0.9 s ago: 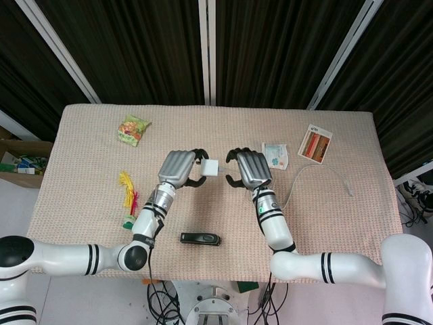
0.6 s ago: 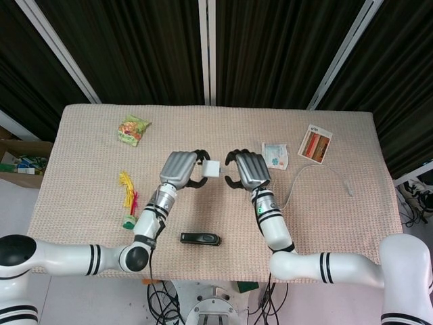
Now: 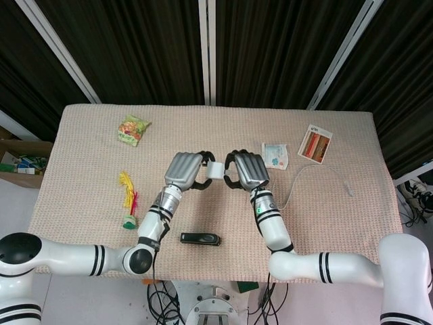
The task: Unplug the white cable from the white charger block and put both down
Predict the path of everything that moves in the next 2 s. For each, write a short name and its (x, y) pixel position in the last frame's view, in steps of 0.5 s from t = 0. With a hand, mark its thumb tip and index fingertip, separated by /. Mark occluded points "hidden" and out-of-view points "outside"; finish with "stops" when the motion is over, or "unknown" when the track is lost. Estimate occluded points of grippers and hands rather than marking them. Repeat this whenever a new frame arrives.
white charger block: (215, 170) (213, 170) (193, 167) (182, 171) (184, 171)
left robot hand: (210, 179)/(213, 160) (208, 179)/(210, 160) (189, 177)/(191, 158) (178, 179)/(180, 162) (136, 170)/(139, 145)
right robot hand: (225, 175)/(227, 168) (224, 175)/(226, 167) (239, 171)/(242, 165) (240, 171)/(242, 165) (266, 174)/(269, 140)

